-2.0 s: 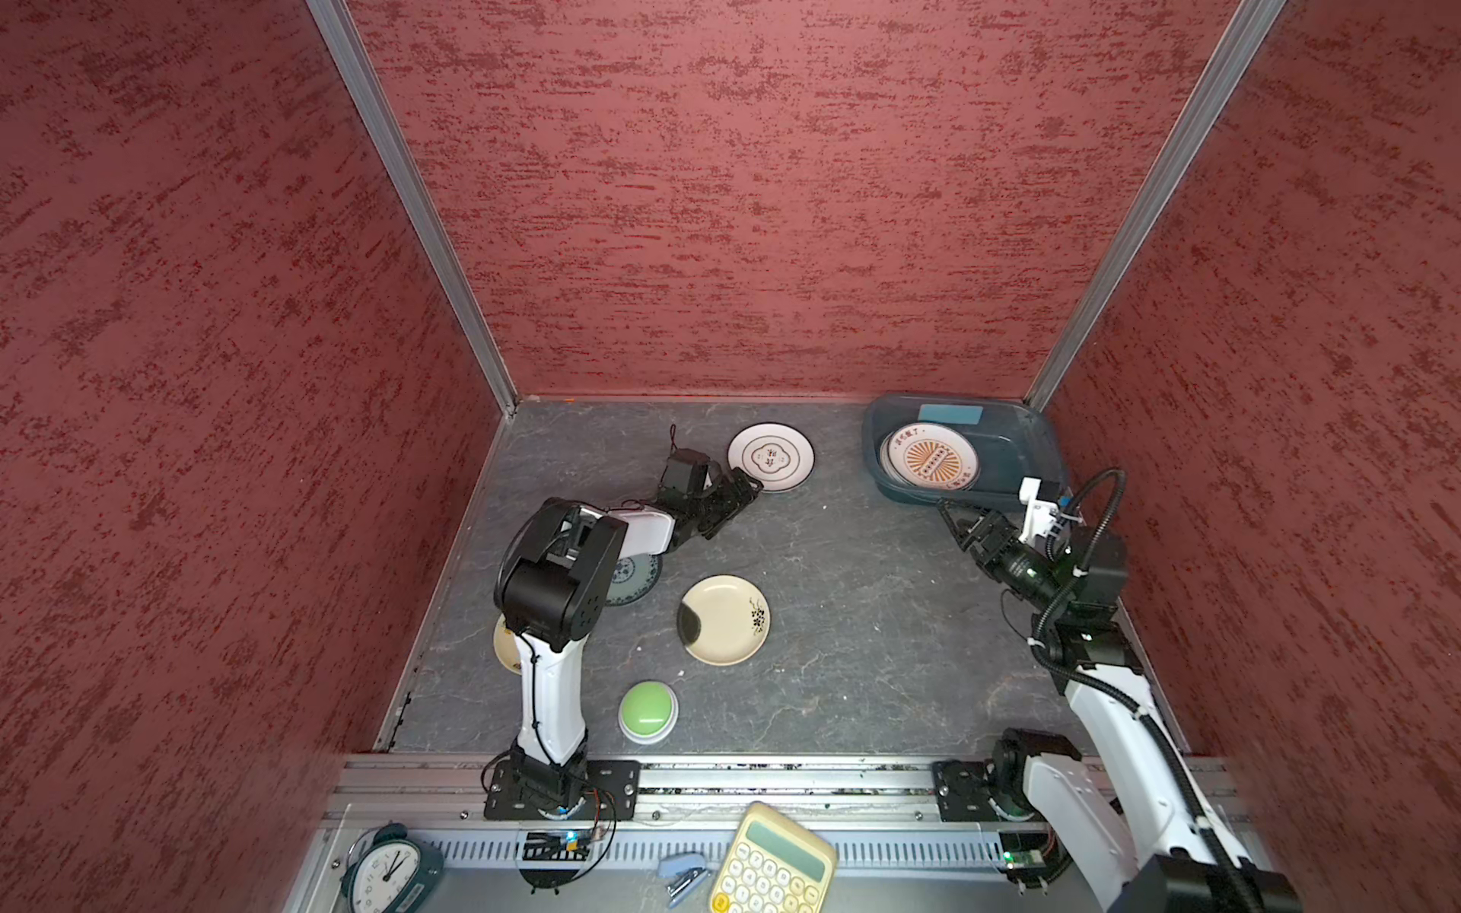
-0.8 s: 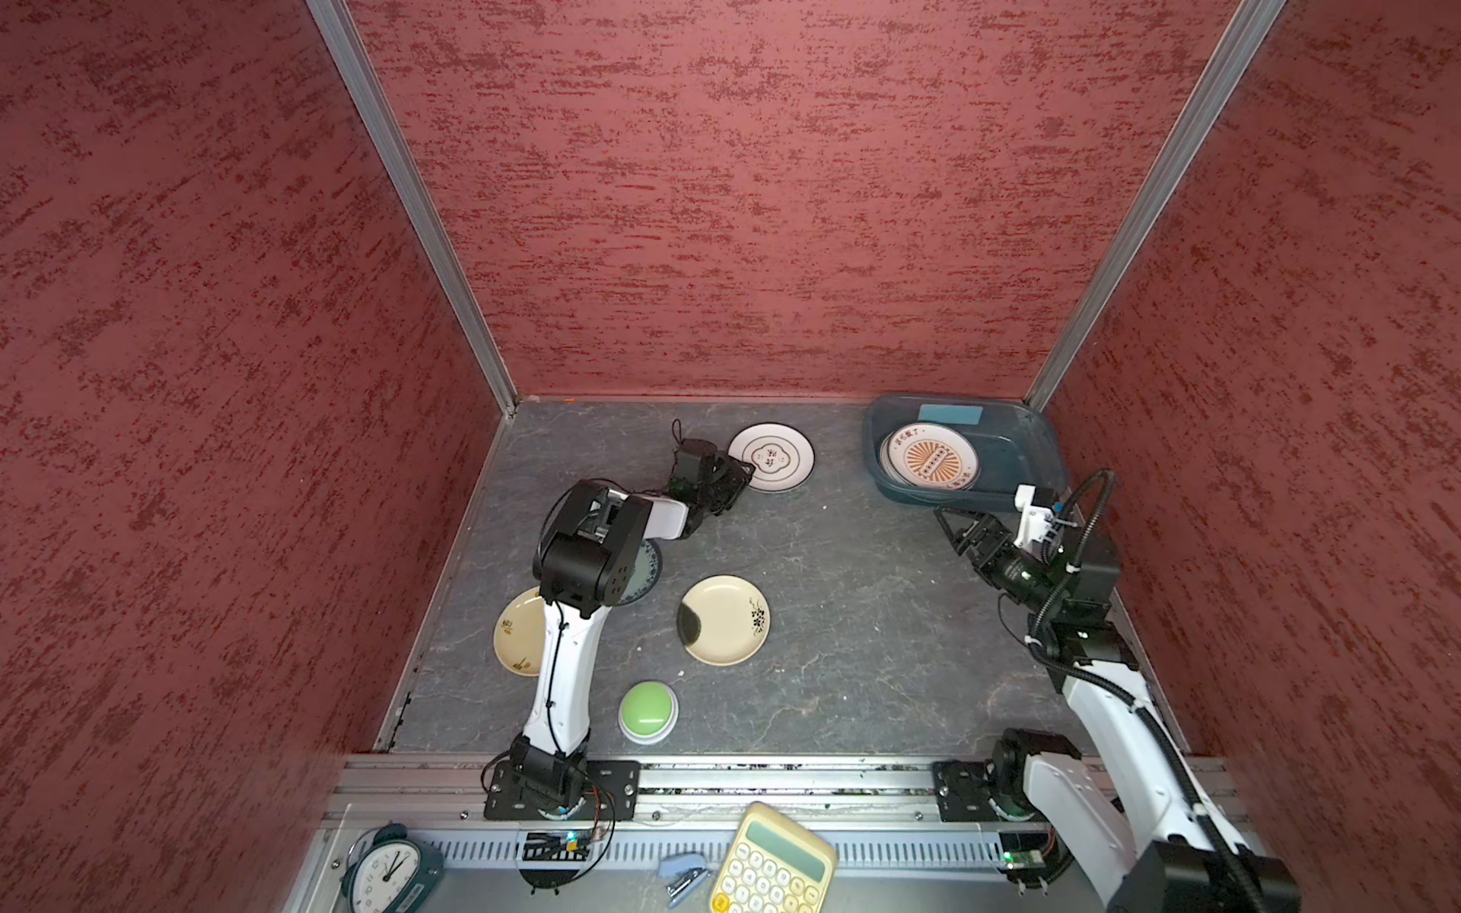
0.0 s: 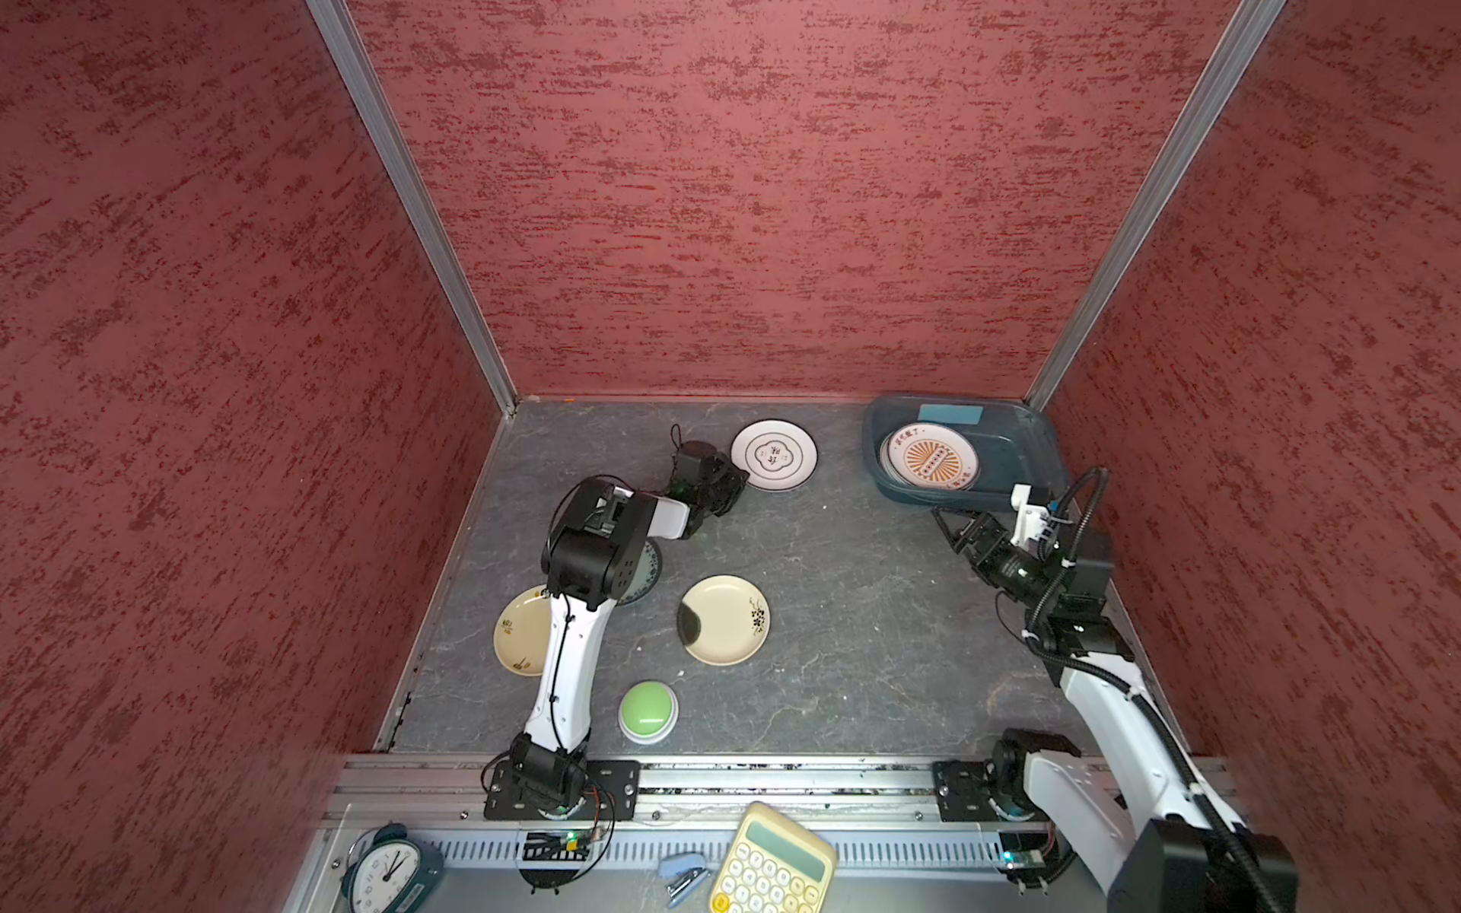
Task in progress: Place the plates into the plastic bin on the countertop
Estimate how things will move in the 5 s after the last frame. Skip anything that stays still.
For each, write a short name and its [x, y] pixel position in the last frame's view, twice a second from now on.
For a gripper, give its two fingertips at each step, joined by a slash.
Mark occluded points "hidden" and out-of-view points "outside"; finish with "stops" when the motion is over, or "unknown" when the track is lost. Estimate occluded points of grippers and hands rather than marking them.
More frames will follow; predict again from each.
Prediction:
white plate with dark ring pattern: [774, 454] [774, 455] [773, 462] [769, 476] [765, 485] [751, 500] [741, 509] [748, 507] [754, 503] [769, 498] [852, 456]
robot's left gripper: [747, 476]/[748, 473] [747, 475]/[747, 473] [744, 481]/[745, 479] [735, 490]/[736, 488] [729, 498]/[731, 497] [709, 517]/[711, 516] [703, 529]/[704, 528] [709, 529]/[710, 527] [715, 522]/[716, 520] [697, 518]/[718, 493] [666, 508]/[693, 480]
robot's right gripper: [932, 509]/[953, 531] [932, 510]/[954, 532] [928, 516]/[949, 540] [911, 519]/[930, 543] [876, 513]/[898, 534] [821, 514]/[847, 530] [794, 508]/[816, 521] [794, 508]/[804, 514] [796, 507]/[797, 508] [799, 508]/[800, 508] [889, 471]/[890, 471]

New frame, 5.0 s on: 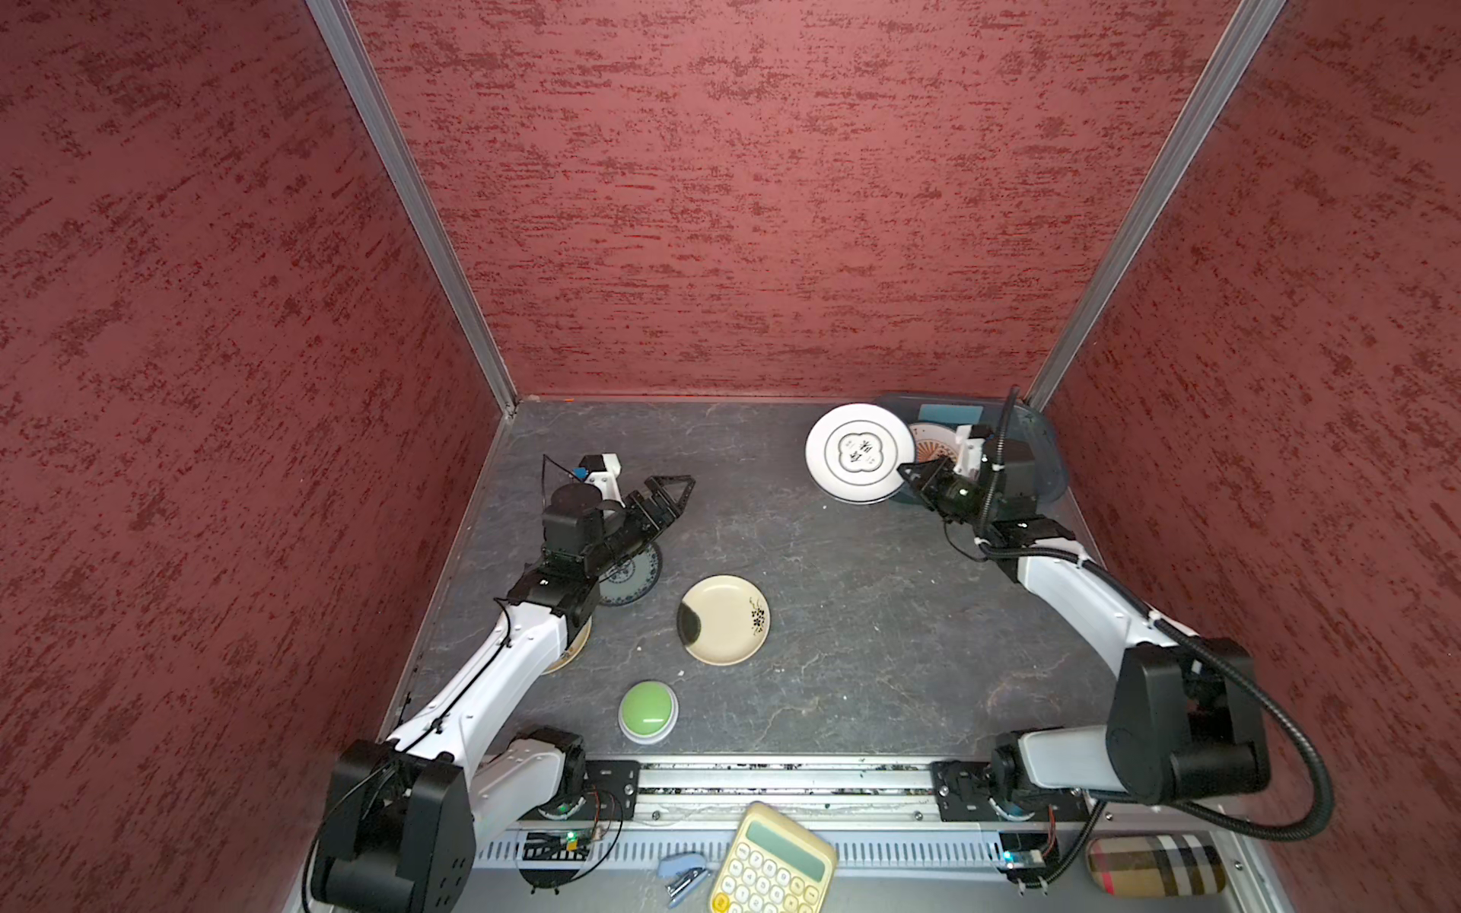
white plate with dark ring pattern: [861, 452] [924, 437] [938, 438] [936, 443] [931, 446] stops
robot's left gripper: [664, 509]/[692, 481] [660, 509]/[691, 490] [648, 522]/[679, 500] [649, 527]/[680, 503] [648, 527]/[679, 503] [647, 527]/[679, 503] [647, 528]/[678, 504] [643, 535]/[676, 509] [638, 552]/[672, 523] [642, 596]/[675, 562] [652, 627]/[682, 590]
robot's right gripper: [898, 468]/[898, 469] [965, 467]/[965, 468] [973, 462]/[974, 463] [973, 457]/[973, 459] [964, 462]/[965, 463] [960, 449]/[973, 466] [974, 445]/[993, 467] [981, 442]/[1001, 467] [939, 484]/[952, 504] [897, 520]/[911, 533] [880, 527]/[895, 537]

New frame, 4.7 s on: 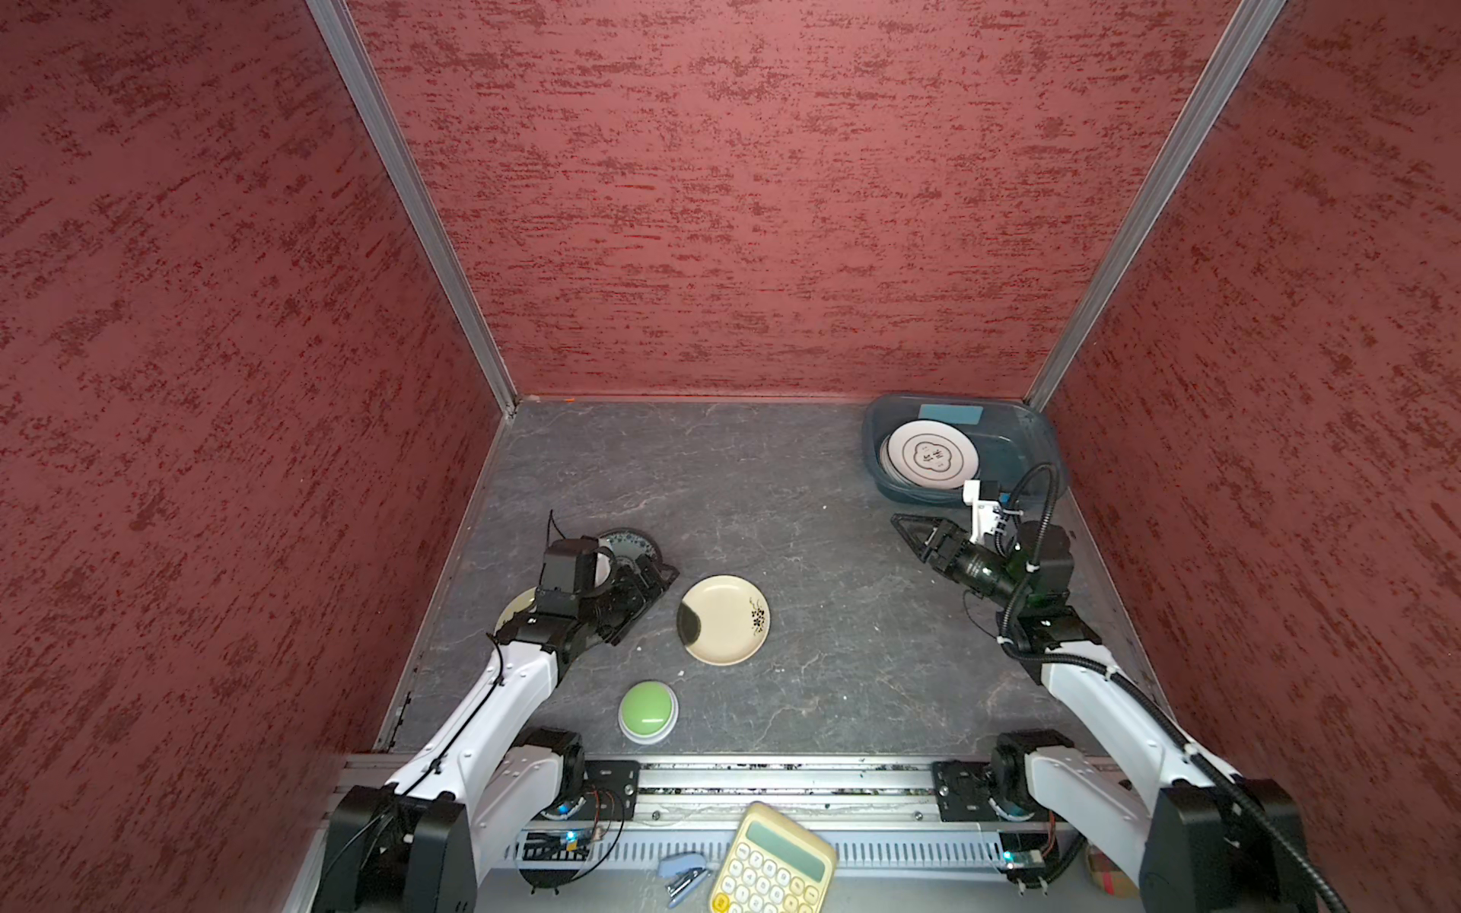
cream plate with dark patch: [724, 621] [724, 621] [724, 621] [725, 620] [734, 610] [742, 569] [770, 518] [804, 523] [820, 528] [849, 509] [906, 462]
robot's left gripper: [644, 609]/[677, 573] [658, 627]/[686, 592] [673, 628]/[694, 602] [682, 624]/[694, 608] [696, 620]/[699, 617] [706, 588]/[707, 587] [729, 521]/[730, 520] [768, 527]/[769, 526] [762, 538]/[797, 519] [741, 540]/[777, 517] [704, 540]/[737, 515]
robot's right gripper: [892, 518]/[906, 529] [876, 526]/[892, 539] [868, 527]/[884, 542] [867, 526]/[884, 541] [866, 528]/[883, 543] [866, 529]/[883, 545] [852, 528]/[867, 540] [844, 529]/[854, 537] [856, 539]/[856, 540] [874, 527]/[875, 527] [949, 467]/[950, 468]

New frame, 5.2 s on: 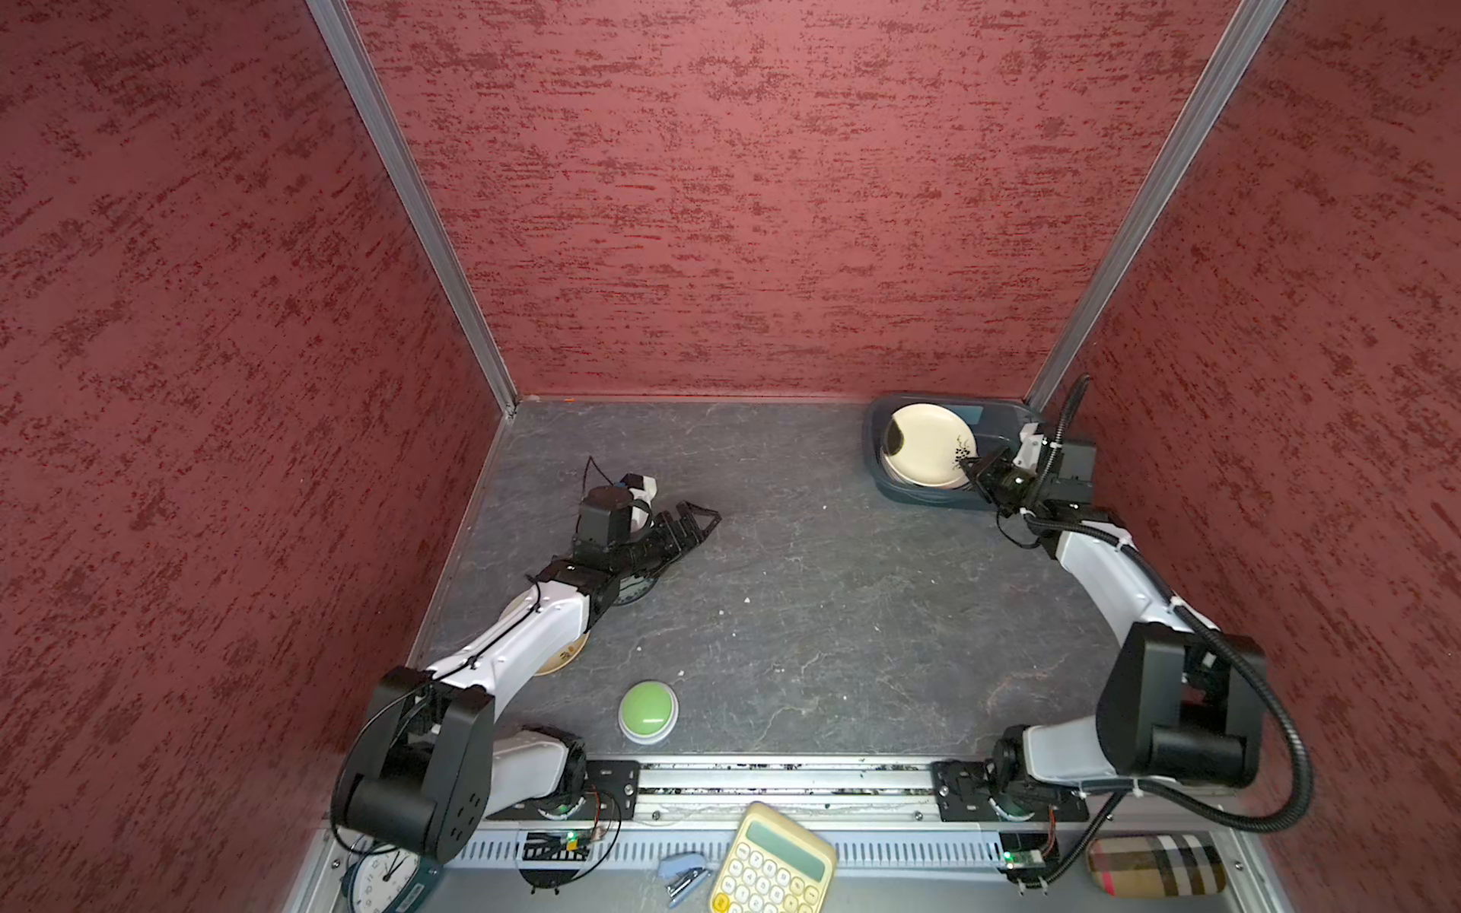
robot's left gripper: [687, 543]/[718, 517] [645, 543]/[678, 515] [640, 549]/[672, 519] [637, 549]/[669, 519] [629, 550]/[660, 519] [604, 578]/[636, 539] [599, 594]/[632, 552] [612, 608]/[640, 569] [611, 614]/[634, 578] [617, 607]/[631, 583] [623, 594]/[630, 582]
robot's right gripper: [964, 462]/[964, 463] [975, 447]/[975, 448] [974, 448]/[975, 449] [969, 466]/[970, 467] [963, 441]/[986, 468] [963, 446]/[987, 476] [935, 480]/[956, 508] stops

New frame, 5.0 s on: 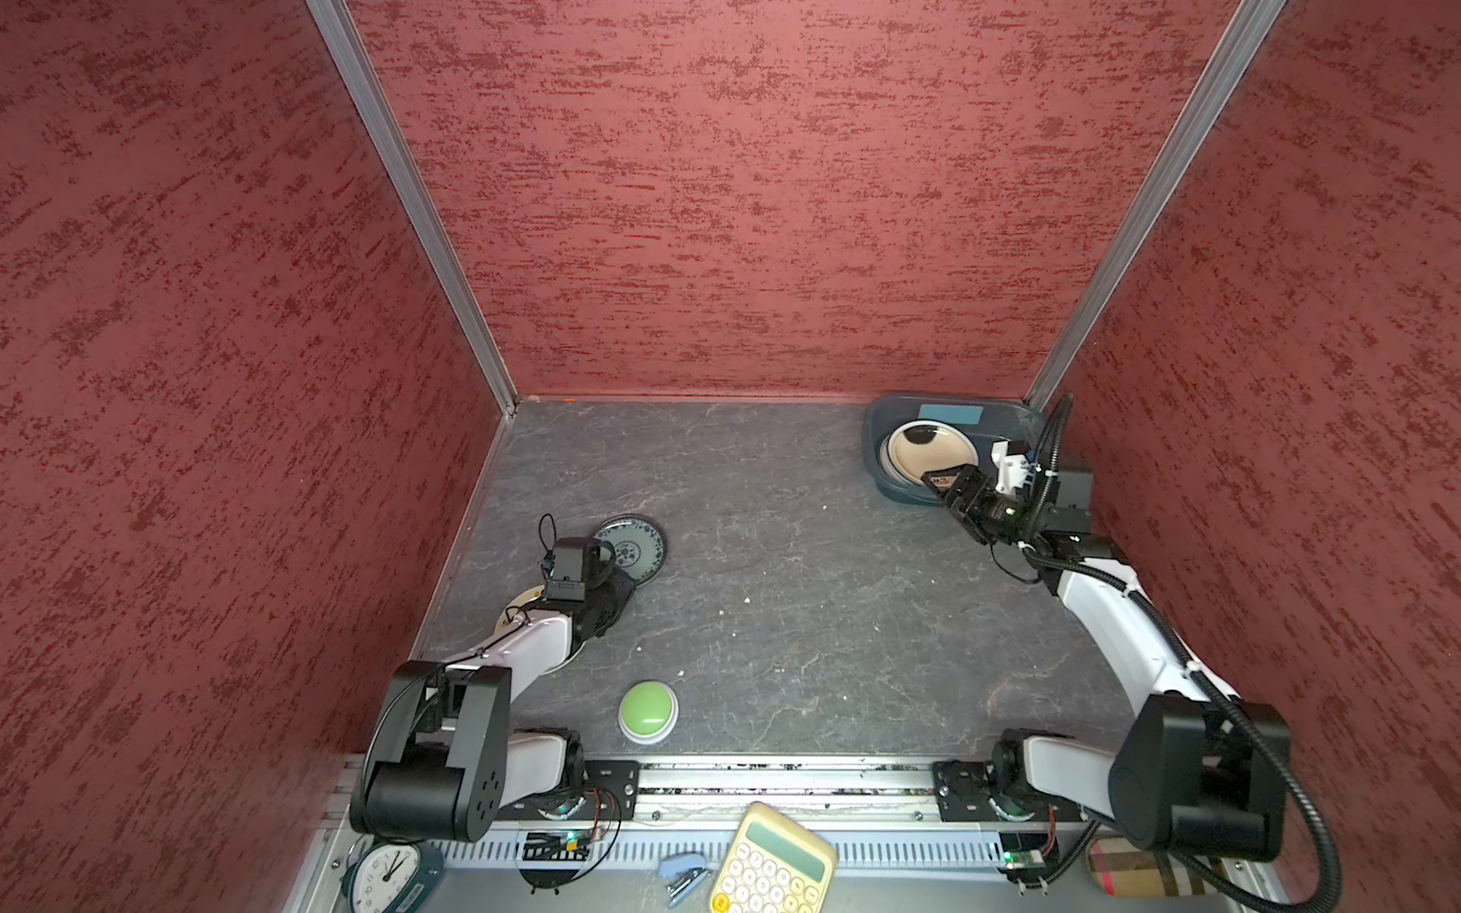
blue patterned plate: [628, 550] [652, 549] [678, 543] [731, 534] [790, 527] [811, 533] [823, 542] [818, 539] [829, 532] [859, 493] [886, 443]
robot's left gripper: [623, 594]/[630, 582] [630, 583]/[633, 578] [651, 570]/[651, 568] [704, 535]/[705, 534] [760, 539]/[761, 538] [786, 551]/[787, 550] [789, 555]/[790, 554] [777, 550]/[781, 546] [756, 544]/[786, 515] [718, 531]/[747, 499] [677, 534]/[705, 500]
robot's right gripper: [924, 476]/[946, 502] [923, 478]/[945, 504] [923, 479]/[945, 505] [914, 505]/[931, 531] [879, 516]/[894, 533] [864, 529]/[877, 541] [861, 529]/[866, 534] [855, 533]/[856, 534] [870, 532]/[870, 533] [890, 501]/[891, 502] [933, 447]/[934, 448]

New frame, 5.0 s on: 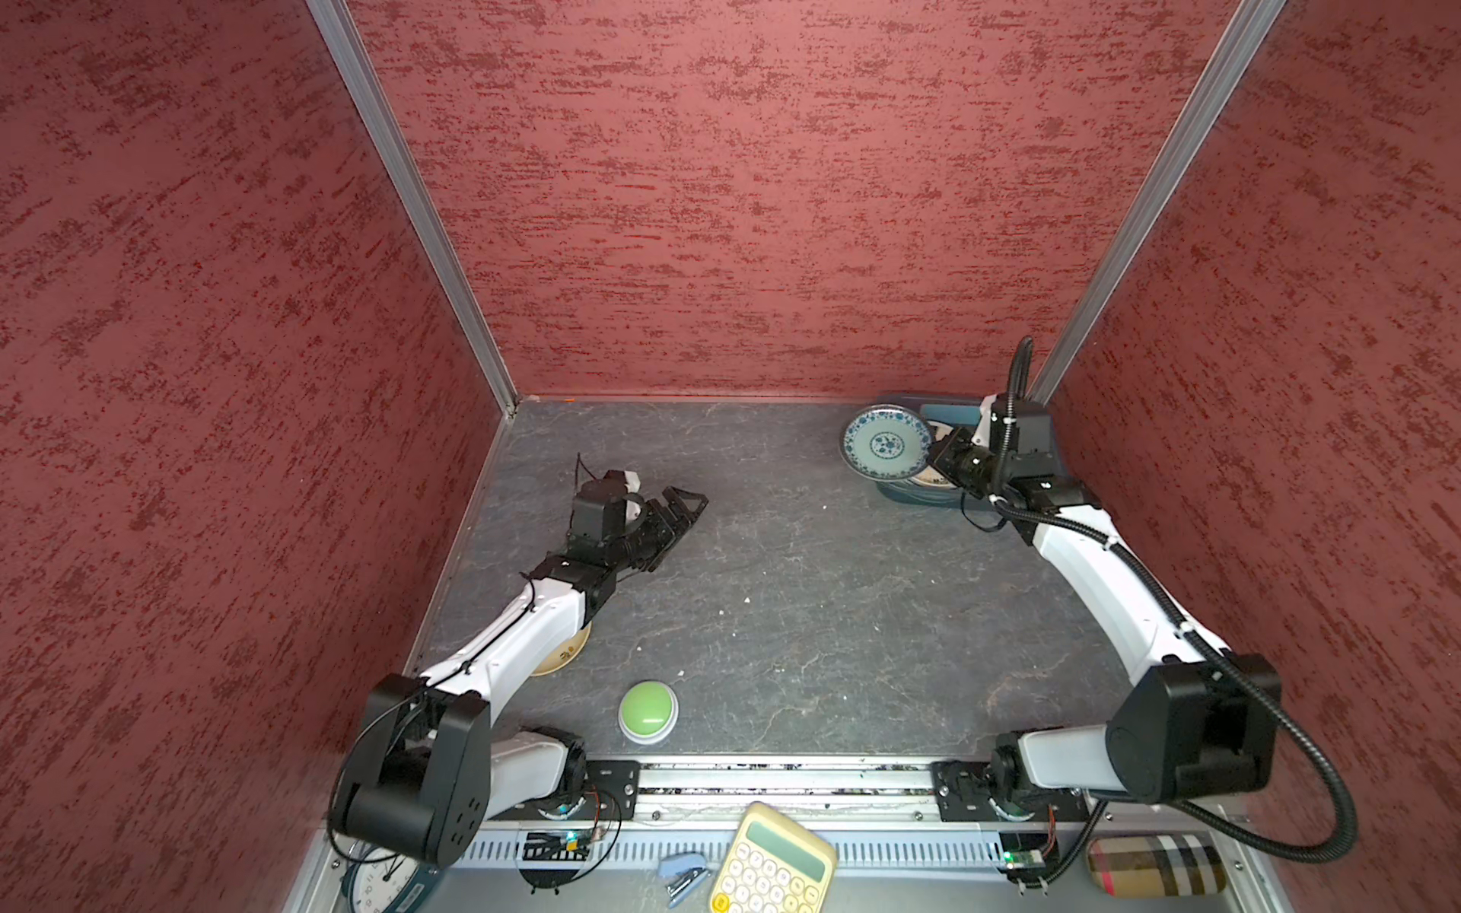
blue patterned plate: [886, 443] [920, 436] [933, 436] [934, 444] stops
tan yellow plate: [543, 630] [543, 630] [543, 630] [543, 630] [543, 630] [543, 630] [543, 630] [543, 630] [545, 630] [587, 623] [639, 603]
robot's left gripper: [676, 534]/[705, 500] [641, 537]/[671, 500] [626, 547]/[657, 507] [621, 551]/[652, 510] [621, 551]/[652, 510] [619, 553]/[650, 512] [569, 574]/[607, 528] [546, 627]/[588, 578] [570, 640]/[611, 594] [613, 604]/[654, 567] [661, 571]/[701, 538]
robot's right gripper: [933, 447]/[934, 448] [966, 444]/[967, 445] [978, 442]/[979, 443] [976, 452]/[977, 453] [958, 443]/[979, 460] [949, 443]/[972, 460] [955, 441]/[986, 462] [948, 422]/[979, 447] [912, 443]/[937, 463] stops

